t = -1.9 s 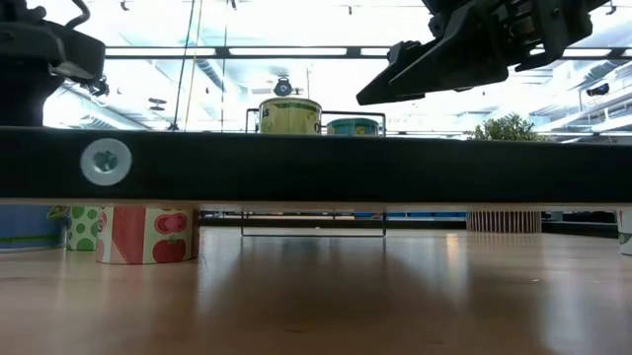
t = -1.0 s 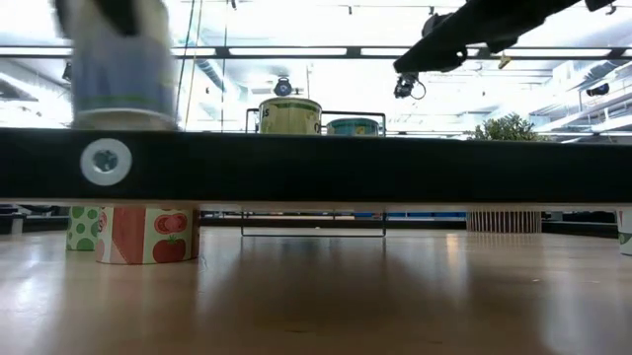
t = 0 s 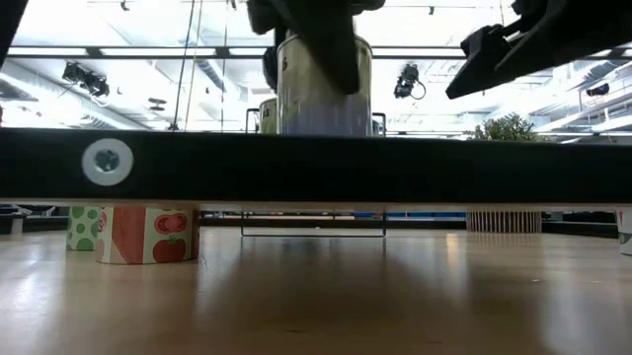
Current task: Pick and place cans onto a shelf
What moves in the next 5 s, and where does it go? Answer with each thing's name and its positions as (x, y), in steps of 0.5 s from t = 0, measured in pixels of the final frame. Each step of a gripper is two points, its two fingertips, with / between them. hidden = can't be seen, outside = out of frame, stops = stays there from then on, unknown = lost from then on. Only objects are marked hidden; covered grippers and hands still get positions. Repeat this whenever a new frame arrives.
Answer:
blue and yellow can: (324, 101) (322, 103) (322, 103) (358, 111) (372, 114) (372, 114) (372, 114) (372, 114) (368, 114) (370, 119) (377, 129)
yellow can with green stripe: (290, 137) (290, 137) (290, 137) (300, 140) stops
robot's left gripper: (330, 135)/(351, 95) (371, 59)/(393, 19) (251, 66)/(243, 35) (286, 107)/(306, 125) (272, 99)/(276, 111) (225, 74)/(223, 91) (235, 78)/(238, 92) (234, 85)/(235, 90) (245, 86)/(252, 85) (307, 87)/(332, 105) (311, 91)/(345, 114)
robot's right gripper: (493, 79)/(448, 96) (489, 74)/(445, 93) (484, 66)/(440, 86) (481, 62)/(438, 82) (477, 53)/(433, 77) (421, 133)/(398, 124) (377, 153)/(369, 145) (408, 162)/(390, 154) (441, 92)/(412, 85) (406, 99)/(390, 75) (392, 114)/(387, 88)

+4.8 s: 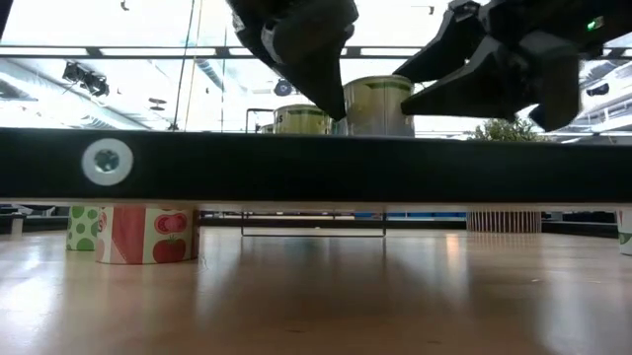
blue and yellow can: (378, 125) (374, 134) (369, 138) (366, 139) (353, 139) (343, 138) stops
yellow can with green stripe: (303, 141) (303, 141) (303, 141) (302, 141) (294, 141) (284, 141) stops
robot's left gripper: (310, 95)/(340, 118) (313, 94)/(350, 114) (301, 97)/(333, 119) (229, 93)/(232, 124) (223, 95)/(215, 125) (241, 99)/(241, 126) (259, 88)/(283, 112) (261, 95)/(286, 119) (260, 96)/(285, 119) (256, 101)/(277, 125) (212, 95)/(207, 129)
robot's right gripper: (399, 110)/(390, 83) (388, 117)/(386, 90) (376, 122)/(376, 97) (419, 131)/(417, 100) (385, 148)/(386, 126) (376, 134)/(378, 115) (396, 101)/(389, 81) (360, 102)/(356, 69) (346, 120)/(349, 84) (352, 113)/(354, 77) (407, 108)/(395, 72)

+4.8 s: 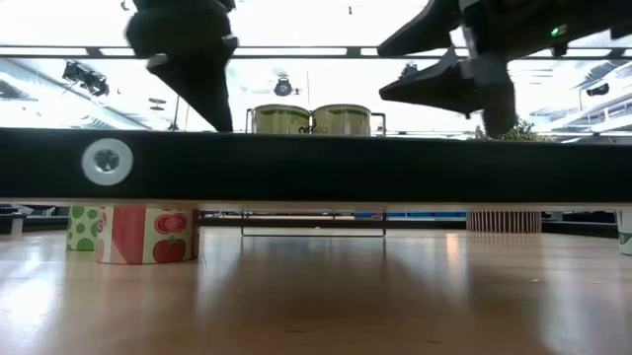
green dotted peas can: (101, 213) (101, 213) (101, 213) (101, 213) (101, 213) (101, 213) (101, 213) (101, 213) (90, 212) (118, 213) (117, 213)
robot's left gripper: (223, 101)/(226, 133) (201, 59)/(197, 83) (192, 64)/(189, 79) (195, 83)/(187, 88) (196, 82)/(185, 72) (197, 91)/(197, 73) (197, 92)/(198, 73) (198, 107)/(194, 88) (66, 191)/(25, 179) (78, 199)/(40, 190) (132, 147)/(106, 141)
robot's right gripper: (380, 95)/(379, 55) (441, 83)/(413, 67) (470, 80)/(441, 88) (468, 121)/(456, 133) (452, 141)/(451, 150) (549, 149)/(529, 160) (595, 143)/(565, 153) (594, 103)/(568, 122) (559, 106)/(541, 118) (550, 106)/(533, 116) (540, 102)/(525, 114)

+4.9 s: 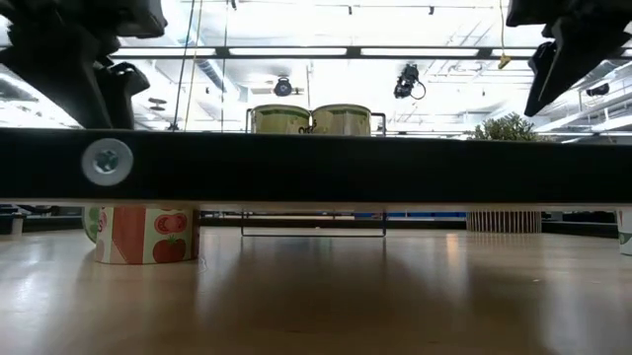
green dotted peas can: (117, 213) (114, 213) (110, 213) (106, 213) (99, 212) (97, 210) (119, 162) (165, 113) (224, 109) (273, 108) (282, 116)
robot's left gripper: (128, 147)/(102, 137) (117, 162)/(70, 170) (144, 182)/(71, 205) (171, 165)/(107, 195) (167, 168)/(97, 199) (154, 200)/(79, 222) (163, 183)/(100, 196) (214, 124)/(201, 86) (265, 118)/(281, 50) (287, 145)/(303, 78) (277, 158)/(294, 97)
robot's right gripper: (542, 104)/(528, 115) (535, 98)/(521, 112) (525, 88)/(512, 107) (521, 86)/(511, 106) (516, 80)/(507, 103) (513, 77)/(505, 101) (508, 70)/(498, 97) (500, 60)/(490, 89) (510, 53)/(493, 84) stops

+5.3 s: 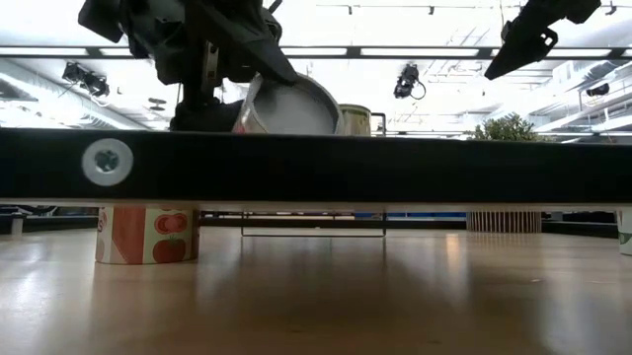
green dotted peas can: (288, 120) hidden hidden hidden hidden hidden hidden (419, 106) (405, 144) (410, 147) (414, 146)
robot's left gripper: (270, 154)/(288, 88) (334, 49)/outside outside outside outside outside (331, 27)/outside (305, 46)/(293, 6) (279, 50)/(266, 24) (278, 52)/(267, 23) (276, 56)/(261, 23)
robot's right gripper: (508, 44)/(488, 77) outside/(433, 26) outside outside outside outside (475, 6)/(428, 50) (432, 97)/(395, 129) (392, 147)/(384, 165) (385, 140)/(381, 162) (395, 127)/(382, 141)

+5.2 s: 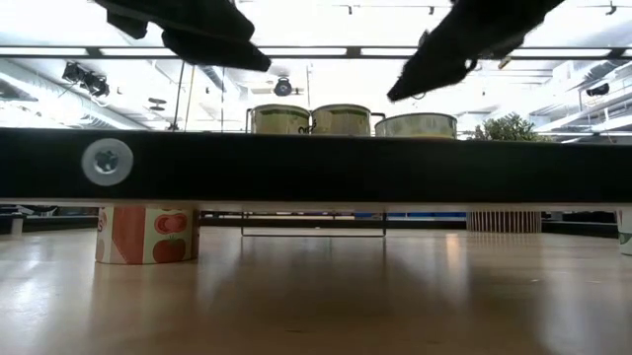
green dotted peas can: (416, 146) (403, 148) (385, 149) (374, 151) (365, 152) stops
red and white tomato can: (147, 211) (147, 211) (147, 211) (147, 211) (147, 211) (148, 211) (150, 211) (151, 210) (148, 199) (148, 168) (174, 105)
robot's left gripper: (269, 64)/(253, 34) (264, 73)/(244, 44) (266, 73)/(244, 42) (267, 71)/(246, 39) (251, 93)/(217, 48) (173, 118)/(133, 87) (104, 207)/(65, 193) (161, 203)/(135, 192) (170, 195)/(148, 183) (164, 168)/(135, 149) (232, 91)/(221, 58)
robot's right gripper: (407, 75)/(390, 99) (472, 141)/(445, 141) (437, 152)/(422, 147) (407, 144)/(404, 136) (420, 79)/(399, 97) (434, 79)/(410, 102) stops

